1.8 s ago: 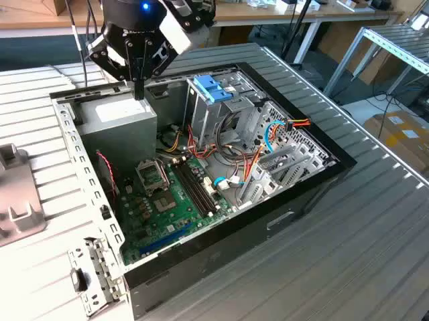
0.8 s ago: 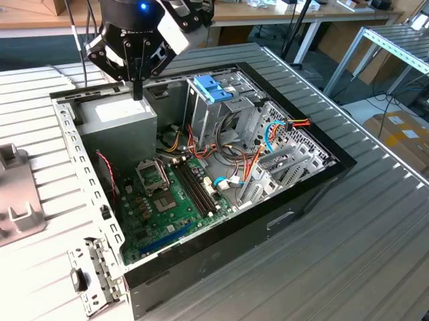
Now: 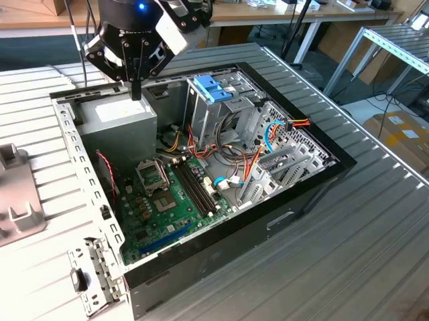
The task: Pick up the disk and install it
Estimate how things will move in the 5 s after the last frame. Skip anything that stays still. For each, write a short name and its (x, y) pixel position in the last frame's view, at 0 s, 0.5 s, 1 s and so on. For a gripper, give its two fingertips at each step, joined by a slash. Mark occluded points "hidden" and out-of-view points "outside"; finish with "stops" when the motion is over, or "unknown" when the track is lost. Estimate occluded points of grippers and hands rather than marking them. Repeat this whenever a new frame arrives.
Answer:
gripper: (138, 99)/(137, 99) (137, 99)/(137, 99) (136, 99)/(136, 99) (136, 99)/(135, 99) (135, 99)/(134, 100) (134, 100)/(133, 100) (132, 100)/(132, 100) (130, 100)/(130, 100) (127, 101)/(127, 101) (125, 102)/(124, 102) (123, 102)/(122, 102)

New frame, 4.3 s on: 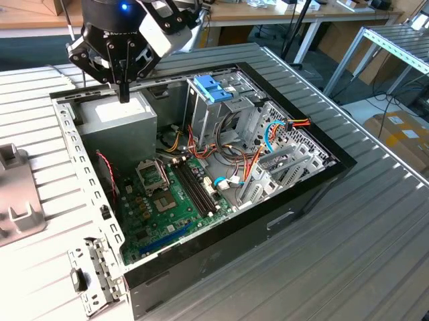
gripper: (126, 101)/(125, 101) (124, 102)/(123, 102) (121, 102)/(121, 102) (119, 103)/(119, 103) (117, 103)/(117, 103) (115, 104)/(115, 104) (113, 104)/(113, 104) (111, 105)/(110, 105) (108, 105)/(108, 105) (106, 106)/(106, 106) (104, 106)/(103, 106)

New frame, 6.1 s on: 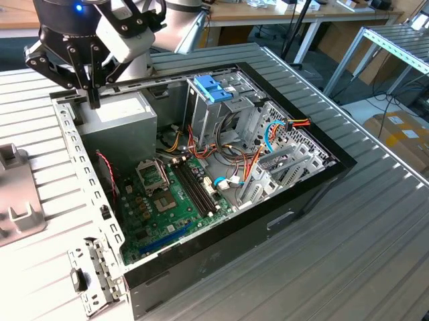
gripper: (97, 108)/(96, 108) (94, 108)/(94, 108) (92, 109)/(91, 109) (89, 109)/(89, 109) (86, 110)/(85, 110) (82, 111)/(82, 111) (79, 111)/(79, 111) (77, 112)/(76, 112) (73, 113)/(73, 113) (70, 113)/(69, 113) (66, 114)/(66, 114)

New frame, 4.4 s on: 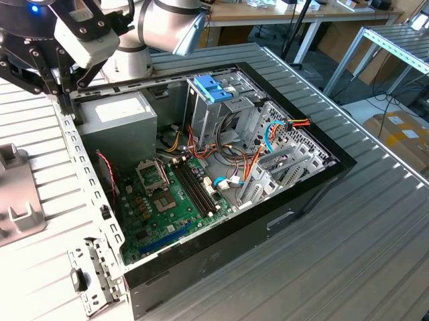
gripper: (70, 113)/(70, 113) (67, 114)/(67, 114) (63, 115)/(62, 115) (59, 116)/(59, 116) (55, 117)/(54, 117) (51, 117)/(50, 117) (46, 118)/(46, 118) (43, 119)/(42, 119) (39, 120)/(38, 120) (34, 121)/(34, 121) (29, 122)/(29, 122)

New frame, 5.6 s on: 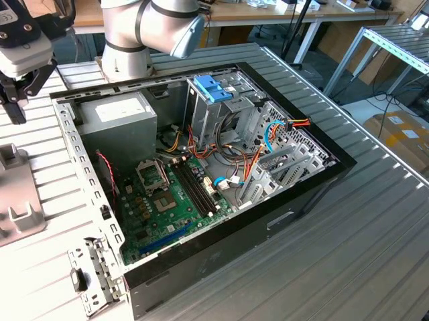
gripper: (23, 123)/(22, 124) (17, 125)/(16, 125) (12, 126)/(11, 126) (7, 127)/(6, 127) (1, 128)/(0, 128) outside outside outside outside outside outside

